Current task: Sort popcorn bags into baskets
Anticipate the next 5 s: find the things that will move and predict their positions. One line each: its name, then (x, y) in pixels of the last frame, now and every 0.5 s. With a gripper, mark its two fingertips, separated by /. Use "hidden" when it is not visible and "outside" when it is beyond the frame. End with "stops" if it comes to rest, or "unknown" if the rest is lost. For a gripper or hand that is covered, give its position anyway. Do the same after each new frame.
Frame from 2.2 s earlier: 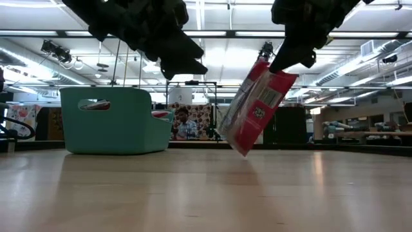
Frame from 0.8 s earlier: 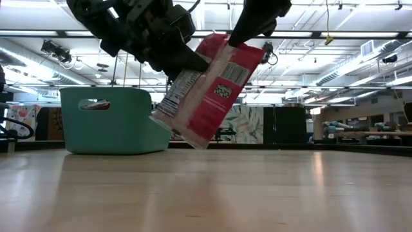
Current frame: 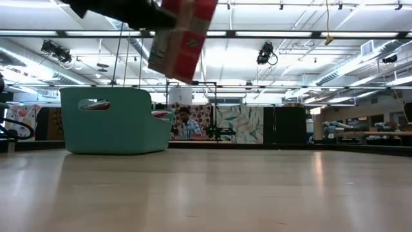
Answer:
red popcorn bag: (182, 34) (154, 42) (150, 56) (137, 67) (122, 84) (118, 98) (117, 105) (116, 105) (117, 102) (117, 105) (117, 107)
robot's left gripper: (178, 23)/(176, 23) (149, 35)/(148, 35) (148, 47)/(147, 47) (136, 62)/(135, 64) (118, 81)/(115, 83) (120, 70)/(107, 77) (125, 74)/(120, 78) (132, 98)/(124, 100) (128, 85)/(115, 88) (129, 89)/(122, 86) (111, 71)/(105, 62)
robot's right gripper: outside (243, 20)/(244, 27) (244, 16)/(245, 23) (243, 15)/(245, 22) (241, 12)/(242, 20) (240, 14)/(242, 21) (236, 9)/(238, 17) (232, 6)/(234, 14) (232, 9)/(234, 16) (235, 11)/(236, 19) (249, 29)/(250, 34)

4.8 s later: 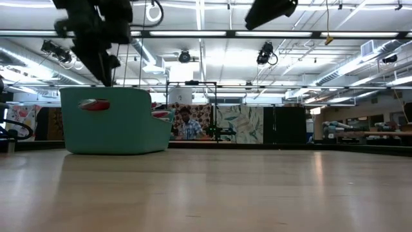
robot's left gripper: (110, 89)/(104, 84) (129, 27)/(123, 13) (134, 10)/outside (123, 13)/(117, 1) (113, 22)/(108, 11) (104, 15)/(100, 10) (97, 17)/(96, 16) (98, 23)/(97, 22) stops
robot's right gripper: (245, 22)/(246, 28) (251, 48)/(251, 53) (270, 35)/(269, 42) (293, 38)/(291, 44) (302, 36)/(300, 41) stops

